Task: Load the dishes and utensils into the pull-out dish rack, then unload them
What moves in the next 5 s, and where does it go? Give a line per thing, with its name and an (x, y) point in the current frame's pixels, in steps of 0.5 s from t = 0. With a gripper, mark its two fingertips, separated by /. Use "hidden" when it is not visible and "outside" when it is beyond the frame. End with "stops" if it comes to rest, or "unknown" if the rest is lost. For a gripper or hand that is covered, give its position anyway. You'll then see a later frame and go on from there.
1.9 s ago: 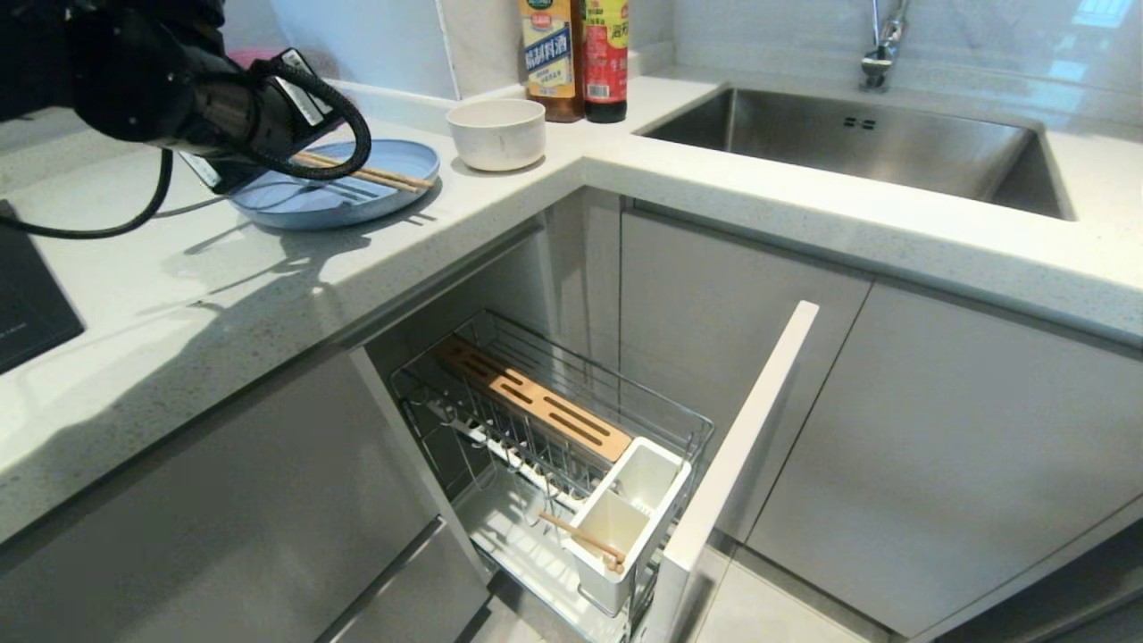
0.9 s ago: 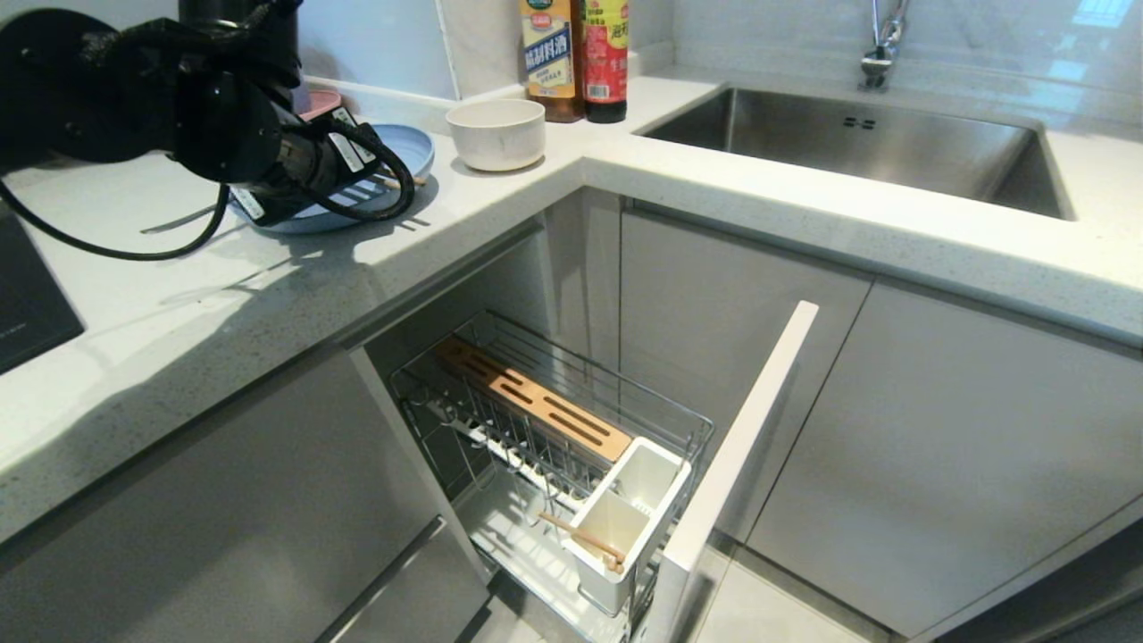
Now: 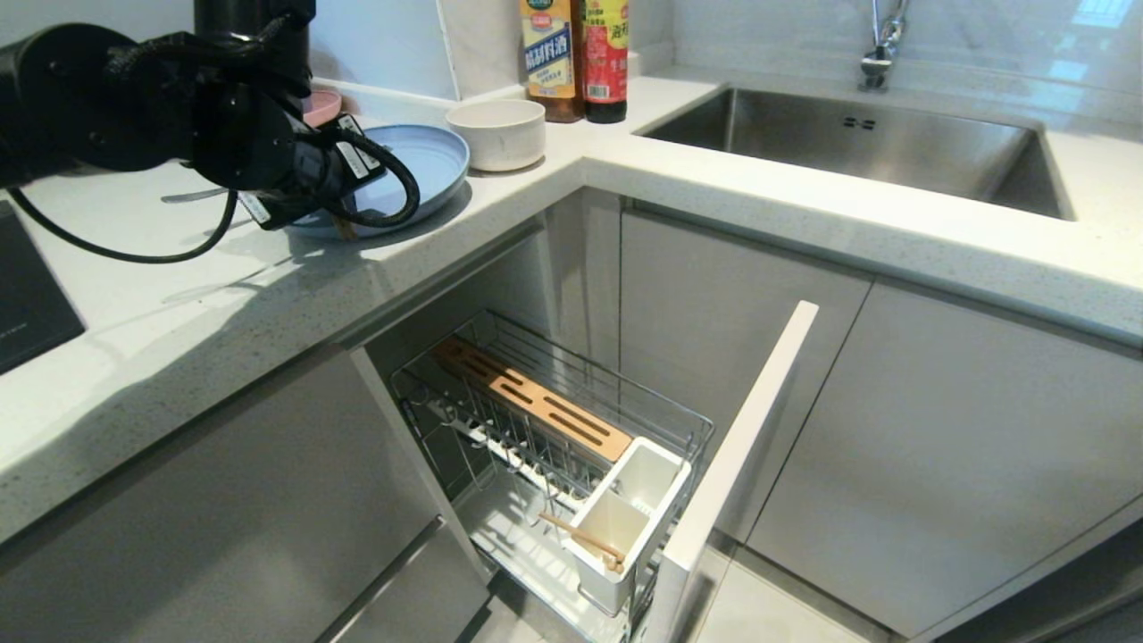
wooden chopsticks: (329, 184) (318, 181) (257, 113) (184, 45) (208, 226) (232, 408) (274, 561) (384, 564) (475, 559) (508, 539) (525, 532)
metal fork: (268, 186) (295, 186) stops
robot's left gripper: (331, 190)/(351, 181) (332, 186)/(344, 181) (261, 114)/(275, 105) (219, 15)/outside (328, 29)/(342, 6) (416, 316)/(434, 301) (397, 574)/(418, 572) (480, 589)/(498, 591) (505, 579)/(519, 584) (532, 557)/(544, 563) (543, 545)/(554, 552)

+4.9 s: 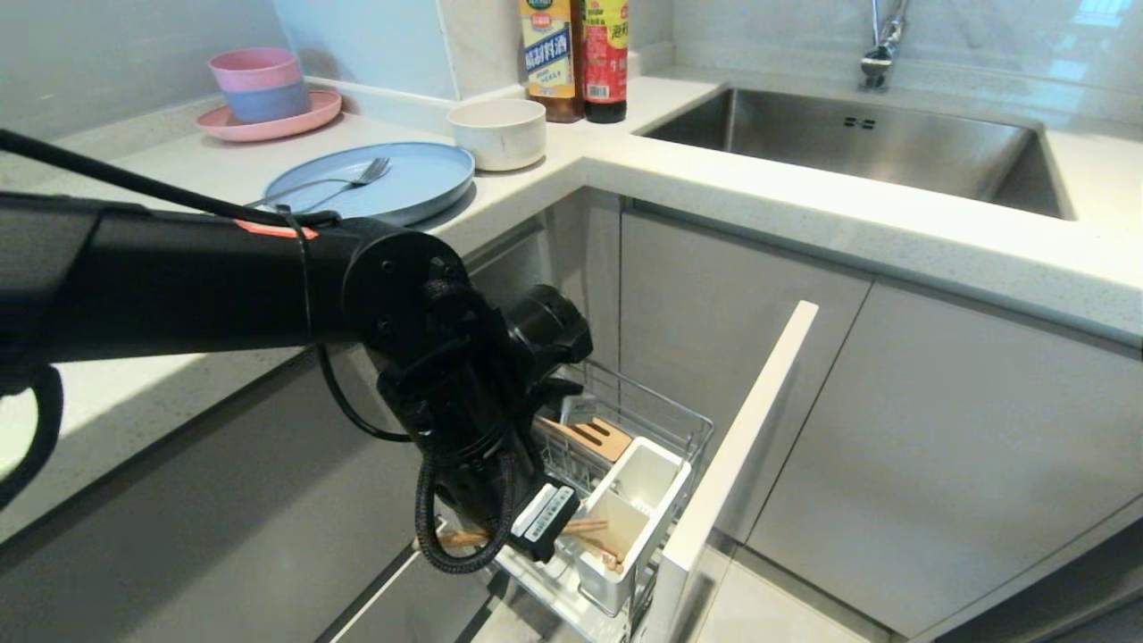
wooden chopsticks: (521, 534) (537, 528) (556, 529) (565, 537) (570, 541) hidden (557, 529) stops
robot's left gripper: (538, 549)/(549, 556) (555, 546)/(566, 553) (574, 545)/(585, 552) (580, 554)/(590, 561) (577, 552)/(596, 565) (562, 535)/(616, 573) (550, 506)/(621, 555) (524, 471)/(605, 527) (484, 430)/(528, 459) (374, 287)/(376, 288) (164, 72)/(166, 72)
robot's right gripper: outside outside outside outside outside outside outside (1125, 641)/(1127, 640) outside stops

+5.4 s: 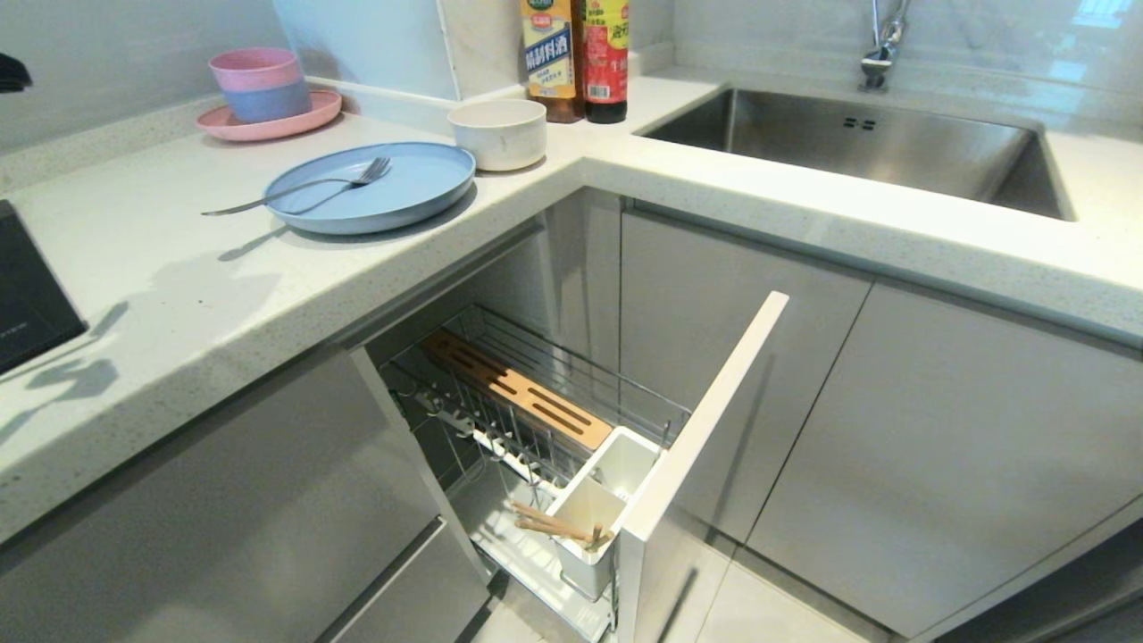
robot's left gripper: (26, 73)/(29, 72) (80, 129)/(82, 128) (87, 154)/(89, 155) (125, 165)/(164, 175) (186, 147)/(265, 166) (233, 164)/(318, 180) (251, 178)/(335, 189) (261, 181)/(342, 190) (262, 162)/(345, 173) (282, 169)/(363, 180) (302, 175)/(380, 187)

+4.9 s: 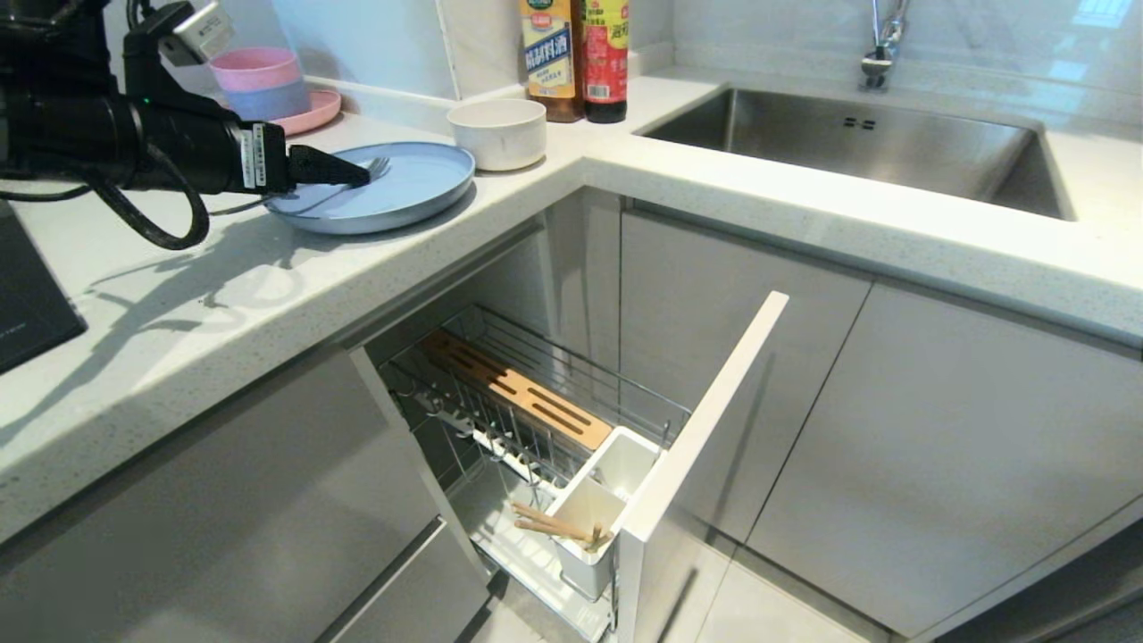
metal fork: (304, 186) (304, 187) (304, 190) (309, 190) (321, 187) (320, 174) (311, 154) (302, 134) (361, 244) (453, 335) (505, 383)
robot's left gripper: (296, 172)/(375, 183) (312, 183)/(388, 195) (321, 190)/(396, 200) (336, 193)/(382, 199) (360, 191)/(364, 191) (341, 150)/(345, 150) (323, 82)/(327, 81) (366, 88)/(370, 84) (457, 250)/(461, 247) (525, 338)/(530, 336) (569, 392)/(574, 391)

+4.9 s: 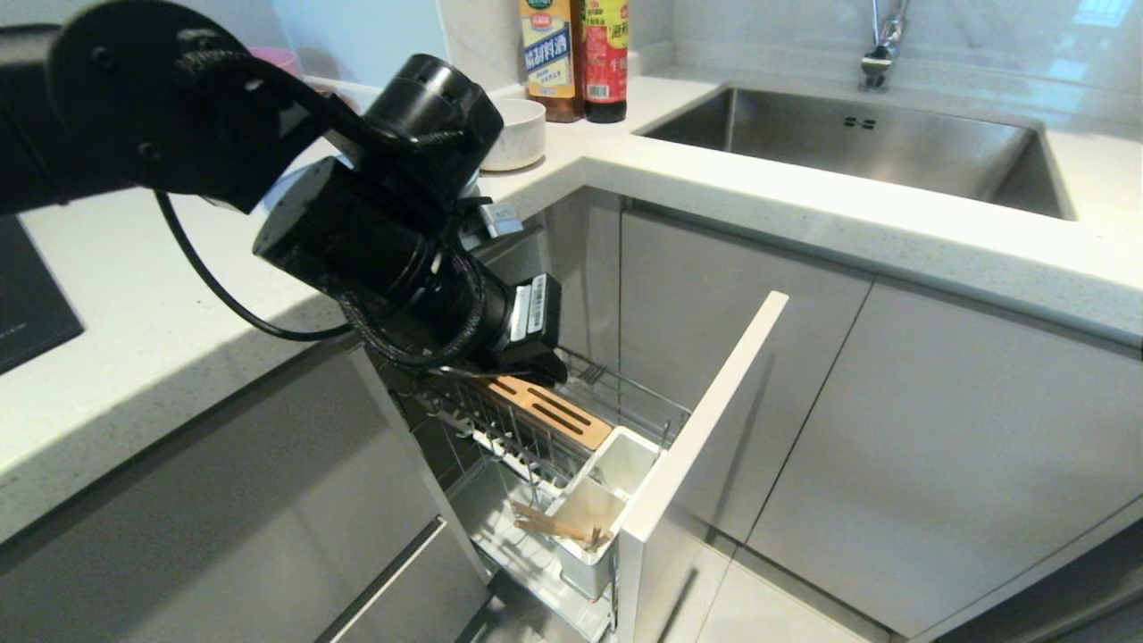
metal fork: (498, 372) (525, 416) (543, 453) (561, 467) (572, 473) stops
robot's left gripper: (561, 378)/(566, 377) (585, 424)/(590, 423) (598, 467)/(603, 467) (613, 481)/(617, 481) (620, 477)/(624, 477) (624, 477)/(628, 477) (622, 479)/(630, 479) (599, 467)/(653, 466) (572, 435)/(651, 430) (578, 382)/(604, 378) (489, 229)/(491, 228)

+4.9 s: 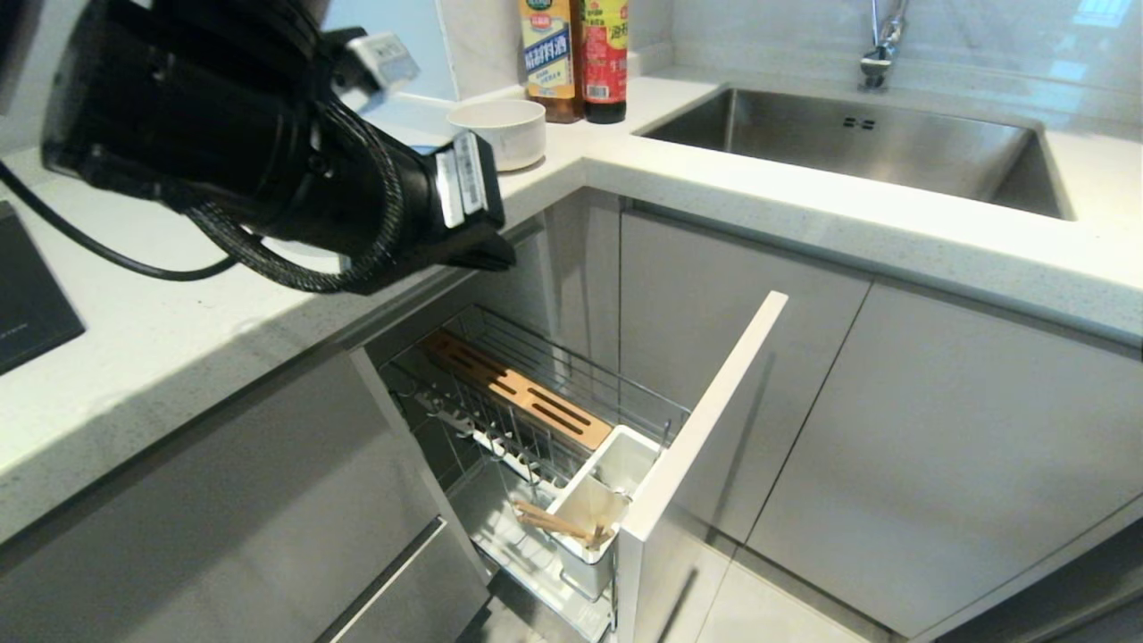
wooden chopsticks: (559, 529) (559, 529) (559, 529) (559, 529) (559, 529) (572, 536) (584, 543) stops
metal fork: (579, 470) (579, 470) (579, 470) (579, 470) (579, 470) (591, 478) (603, 485) stops
robot's left gripper: (509, 257)/(511, 256) (429, 51)/(430, 50) (558, 166)/(560, 165) (637, 308)/(639, 308) (686, 394)/(688, 394) (707, 417)/(708, 417) (730, 431)/(732, 431) (740, 437)/(742, 438) (672, 390)/(674, 391) (600, 267)/(601, 267) (524, 146)/(526, 145)

